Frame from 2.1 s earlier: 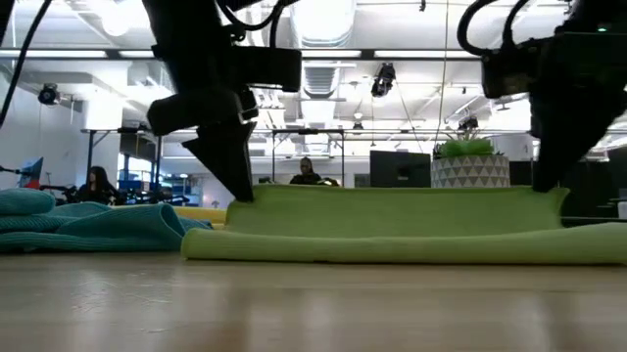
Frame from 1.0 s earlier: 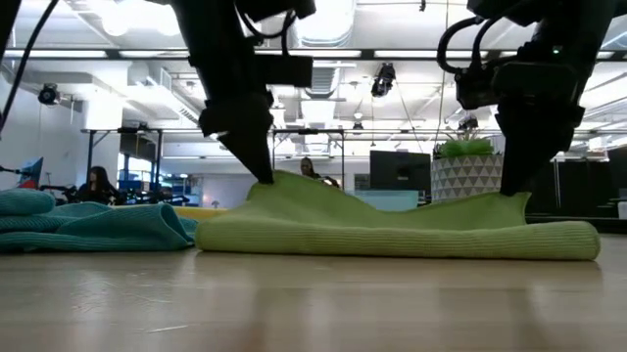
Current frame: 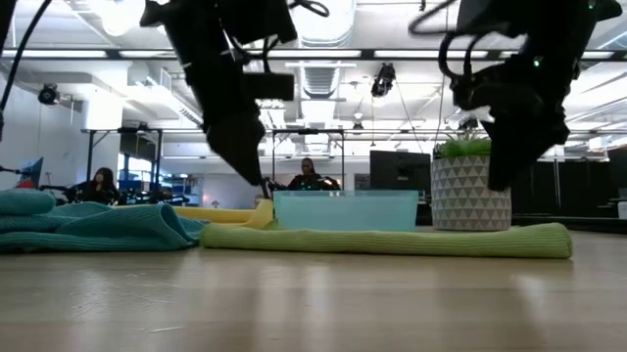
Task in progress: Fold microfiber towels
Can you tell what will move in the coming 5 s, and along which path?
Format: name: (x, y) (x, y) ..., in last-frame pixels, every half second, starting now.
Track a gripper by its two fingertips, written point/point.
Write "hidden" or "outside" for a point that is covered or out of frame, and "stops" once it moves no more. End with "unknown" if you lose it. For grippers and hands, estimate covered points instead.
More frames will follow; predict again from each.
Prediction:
green microfiber towel: (387, 242) (391, 242) (395, 242) (413, 243) (434, 245) (450, 245) stops
robot's left gripper: (255, 176)/(259, 183) (269, 201)/(268, 202) (241, 213)/(241, 213) (260, 146)/(260, 146) (285, 135)/(285, 134) (324, 196)/(324, 195) (316, 161)/(316, 161) (310, 133)/(304, 128) (301, 216)/(280, 216) (286, 243)/(268, 248) (284, 244)/(268, 249)
robot's right gripper: (487, 186)/(493, 187) (464, 176)/(466, 184) (489, 253)/(488, 256) outside/(605, 241) (589, 94)/(580, 115) (604, 138)/(602, 156) (616, 135)/(605, 152) outside/(600, 176) outside/(624, 199) outside outside

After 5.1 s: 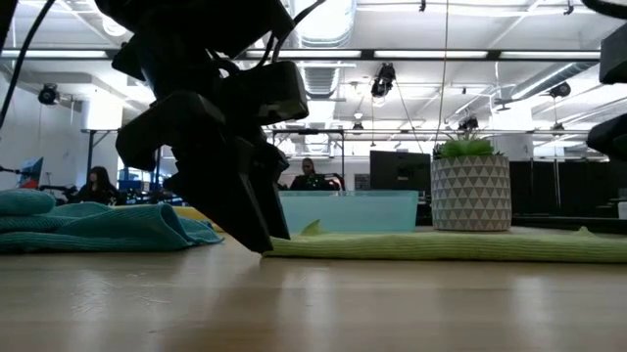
green microfiber towel: (449, 245) (448, 245) (447, 245) (446, 245) (451, 230) (453, 215) (456, 209) (459, 210) (460, 208) (459, 211) (457, 216)
robot's left gripper: (283, 245)/(268, 250) (283, 245)/(268, 250) (282, 244)/(274, 249) (259, 254)/(256, 255) (268, 210)/(268, 210) (262, 189)/(262, 189) (266, 188)/(266, 188) (275, 187)/(275, 187) (290, 183)/(290, 183) (296, 184)/(296, 184) (295, 192)/(295, 192)
robot's right gripper: outside outside outside outside outside outside outside outside outside outside (617, 203)/(617, 204)

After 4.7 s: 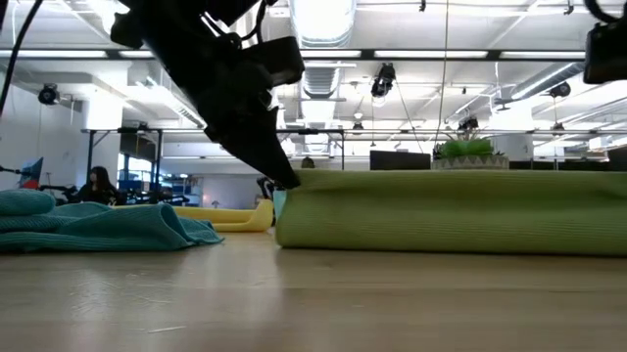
green microfiber towel: (458, 212) (456, 218) (455, 235) (455, 235) (455, 235) (449, 235) (444, 235) (453, 238) (463, 240) stops
robot's left gripper: (294, 187)/(294, 187) (294, 199)/(295, 200) (294, 189)/(302, 190) (343, 163)/(348, 157) (375, 173)/(378, 167) (400, 207)/(405, 204) (355, 242)/(356, 243) (348, 222)/(348, 222) (325, 235)/(322, 237) (325, 234)/(322, 237) (334, 186)/(333, 186)
robot's right gripper: outside (611, 205)/(612, 206) (592, 187)/(595, 189) (528, 167)/(528, 178) (466, 179)/(462, 190) (462, 212)/(454, 219) (504, 238)/(491, 240) (566, 241)/(545, 244) (595, 229)/(570, 236) outside outside

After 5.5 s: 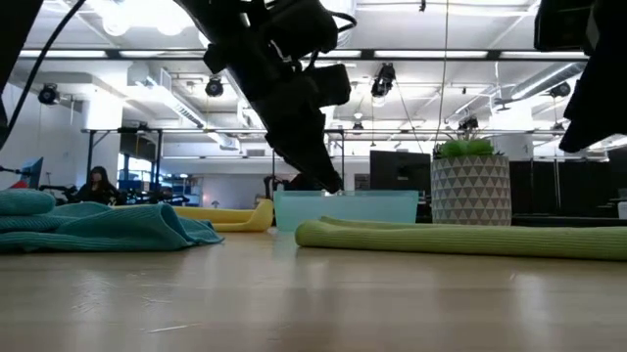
green microfiber towel: (468, 240) (463, 240) (457, 241) (453, 242) (453, 242) (453, 242) (454, 242) (458, 242) (459, 218) (437, 116) (392, 18)
robot's left gripper: (333, 192)/(334, 190) (333, 223)/(333, 223) (309, 239)/(309, 239) (271, 215)/(271, 215) (281, 143)/(281, 142) (259, 132)/(259, 131) (247, 143)/(246, 142) (253, 138)/(253, 137) (257, 134)/(257, 133) outside outside
robot's right gripper: (564, 126)/(561, 152) (558, 139)/(558, 164) (550, 139)/(548, 162) (530, 116)/(509, 138) (489, 223)/(458, 203) (463, 247)/(442, 228) (492, 266)/(464, 248) (484, 268)/(472, 260) (446, 203)/(446, 203) (410, 50)/(410, 50) outside

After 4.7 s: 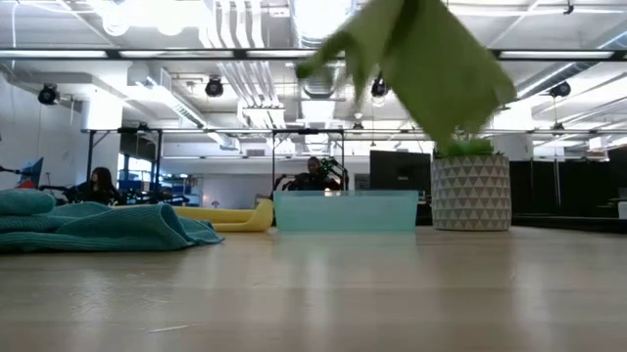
green microfiber towel: (423, 59) (381, 4) (377, 1) hidden hidden hidden hidden hidden hidden hidden hidden

